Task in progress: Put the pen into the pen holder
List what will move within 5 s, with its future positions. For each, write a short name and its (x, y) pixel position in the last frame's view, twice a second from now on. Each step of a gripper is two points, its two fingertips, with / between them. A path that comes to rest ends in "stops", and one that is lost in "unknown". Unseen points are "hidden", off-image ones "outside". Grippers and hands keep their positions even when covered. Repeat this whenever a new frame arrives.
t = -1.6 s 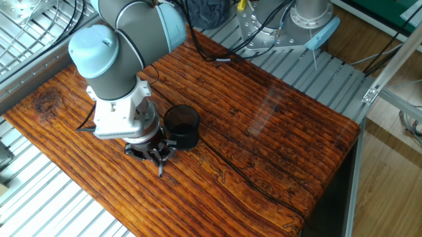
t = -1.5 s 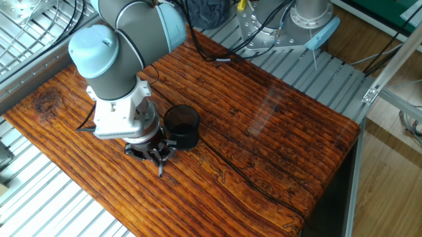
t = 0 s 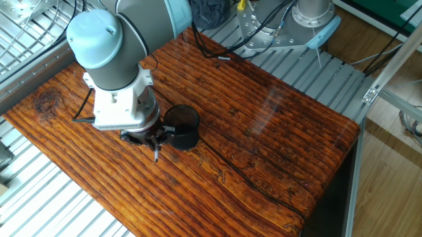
grey pen: (157, 147) (158, 143) (160, 139) (161, 132) (160, 121) (159, 109) (164, 97) hidden hidden hidden hidden
gripper: (158, 148)/(157, 148) (164, 143)/(164, 143) (167, 139)/(167, 139) (160, 136)/(160, 136) (160, 128)/(159, 128) (155, 111)/(154, 111) (160, 99)/(159, 99) (175, 89)/(174, 89) (187, 82)/(186, 82) (188, 83)/(188, 83) (187, 92)/(186, 92)

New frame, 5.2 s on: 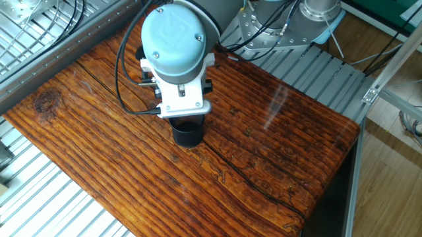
gripper: (185, 95)/(185, 95) (175, 102)/(175, 102) (174, 97)/(174, 98) (174, 91)/(173, 91) (181, 96)/(180, 96) (183, 104)/(183, 104) (184, 110)/(183, 110) (184, 115)/(184, 115) (186, 119)/(183, 120) (190, 122)/(180, 125) (194, 122)/(178, 127)

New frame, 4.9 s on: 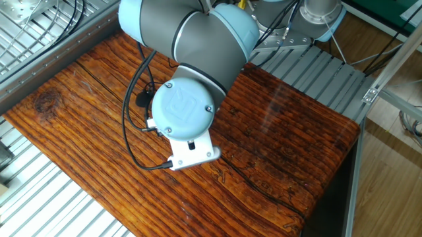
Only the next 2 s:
gripper: (193, 122)/(178, 126) (195, 122)/(177, 127) (195, 123)/(177, 127) (188, 124)/(185, 125) (184, 119)/(184, 119)

